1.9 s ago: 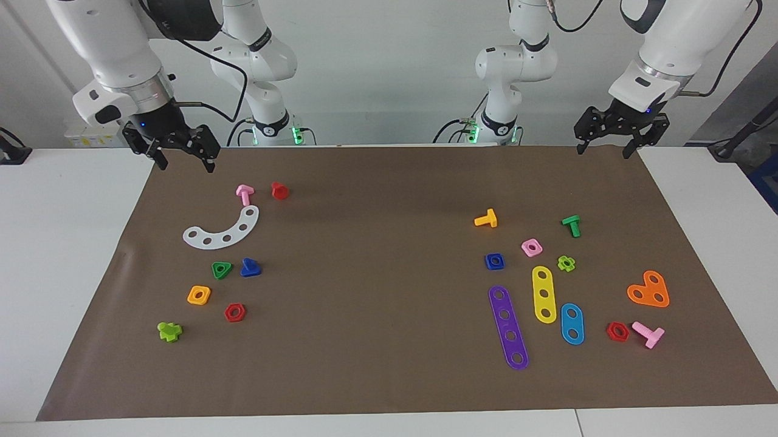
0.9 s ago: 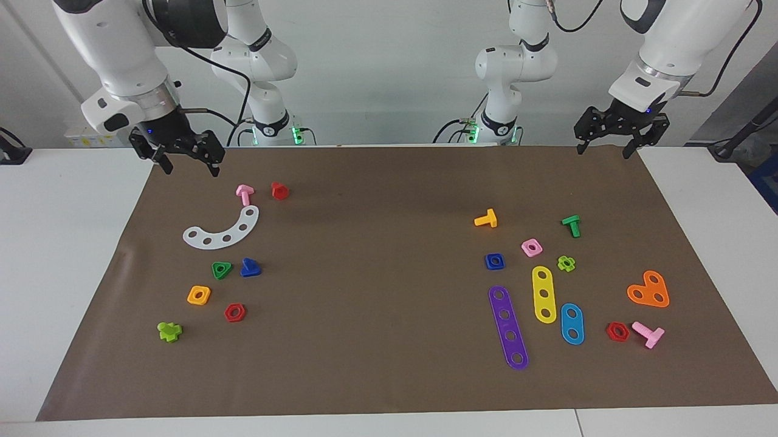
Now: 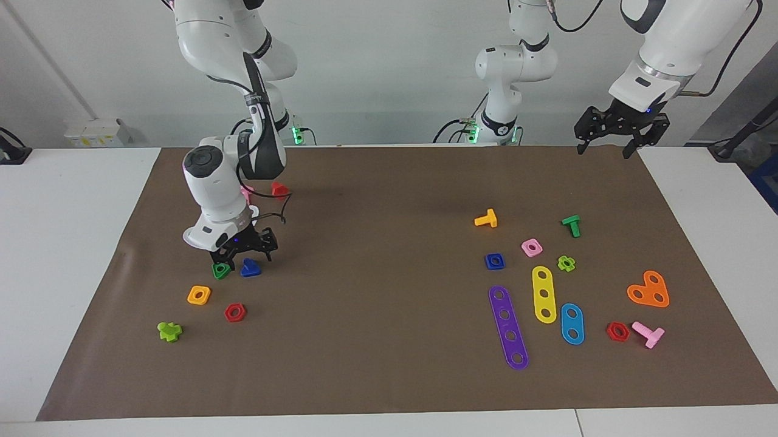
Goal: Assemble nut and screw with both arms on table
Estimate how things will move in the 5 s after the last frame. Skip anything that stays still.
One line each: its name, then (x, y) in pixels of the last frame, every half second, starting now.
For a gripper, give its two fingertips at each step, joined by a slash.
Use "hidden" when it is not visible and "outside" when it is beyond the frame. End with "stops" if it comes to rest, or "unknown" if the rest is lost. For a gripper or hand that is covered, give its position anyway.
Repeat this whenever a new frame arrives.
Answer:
blue triangular-head screw: (250, 268) (250, 268) (250, 268) (249, 268) (262, 260) (318, 245) (398, 234) (415, 241) stops
robot's right gripper: (234, 267)/(268, 259) (238, 272)/(258, 265) (240, 271)/(256, 266) (245, 270)/(252, 268) (252, 260)/(260, 258) (345, 231)/(352, 231) (398, 233)/(405, 234) (412, 240)/(418, 241) (412, 243)/(421, 243) (384, 235)/(418, 240) (287, 221)/(327, 229)

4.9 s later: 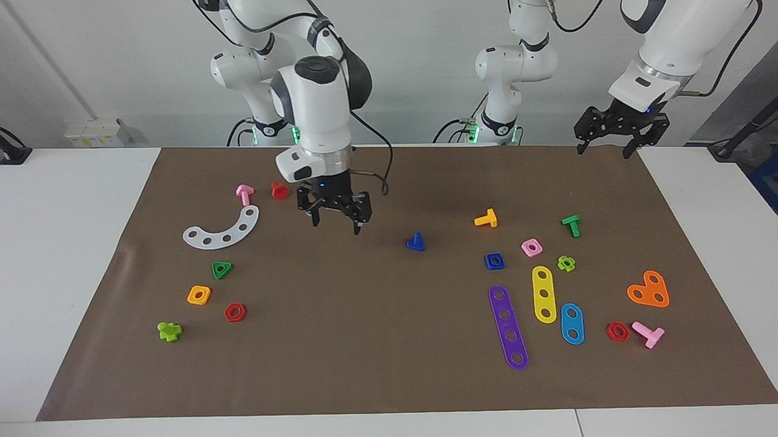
blue square nut: (495, 261) (495, 261) (495, 261) (495, 261) (495, 261) (495, 261) (495, 261) (495, 261) (494, 260) (490, 259) (455, 246)
robot's left gripper: (583, 151)/(626, 154) (582, 156)/(626, 159) (548, 183)/(589, 187) (515, 222)/(552, 225) (496, 245)/(530, 246) (484, 260)/(516, 260) (484, 261)/(509, 261) (485, 262)/(507, 261) (490, 263)/(505, 263) (483, 260)/(499, 260) (437, 246)/(454, 246)
robot's right gripper: (319, 225)/(357, 232) (201, 190)/(243, 195) (154, 171)/(196, 176) (150, 148)/(195, 153) (164, 148)/(207, 152) stops

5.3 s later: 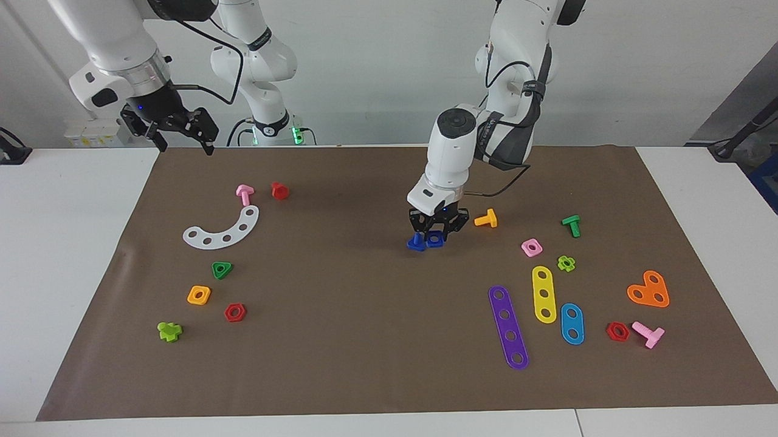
blue square nut: (435, 239) (430, 237) (426, 236) (424, 234) (421, 233) (419, 232) (419, 235) stops
robot's left gripper: (427, 240)/(444, 240) (421, 237)/(437, 236) (417, 237)/(433, 237) (416, 235)/(432, 236) (413, 234)/(429, 234) (412, 234)/(428, 234) (412, 234)/(428, 234) (408, 234)/(432, 234) (405, 231)/(437, 232) (439, 221)/(474, 221) (491, 205)/(528, 206)

